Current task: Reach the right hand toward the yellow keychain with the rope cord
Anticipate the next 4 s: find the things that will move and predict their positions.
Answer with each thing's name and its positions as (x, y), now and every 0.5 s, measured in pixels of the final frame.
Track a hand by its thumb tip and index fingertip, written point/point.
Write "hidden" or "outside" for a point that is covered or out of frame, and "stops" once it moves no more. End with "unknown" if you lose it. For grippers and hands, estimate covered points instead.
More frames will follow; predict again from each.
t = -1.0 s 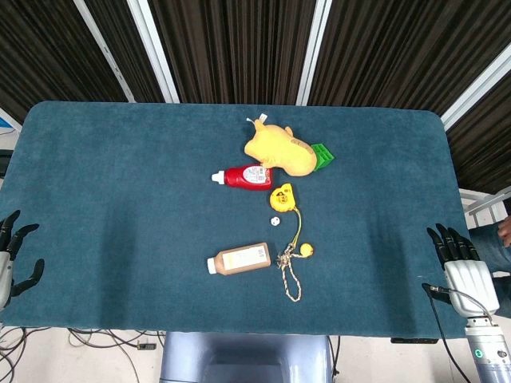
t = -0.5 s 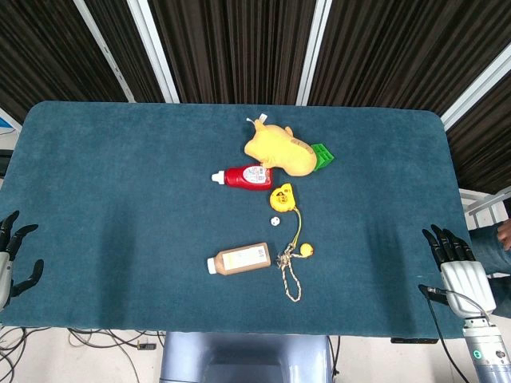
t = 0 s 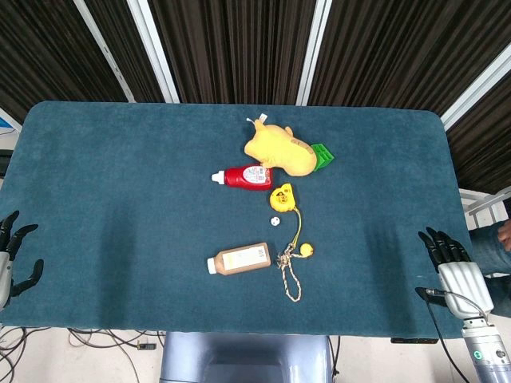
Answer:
small yellow toy duck: (307, 250) (307, 250) (307, 250) (307, 250) (307, 250) (307, 251) (307, 248) (310, 232) (311, 216)
right robot hand: (416, 289)/(419, 232) (394, 290)/(382, 235) (341, 268)/(327, 231) (318, 262)/(309, 235) (310, 259)/(304, 239) (310, 259)/(306, 243) (310, 254)/(306, 240) (313, 239)/(309, 223) (314, 225)/(311, 207)

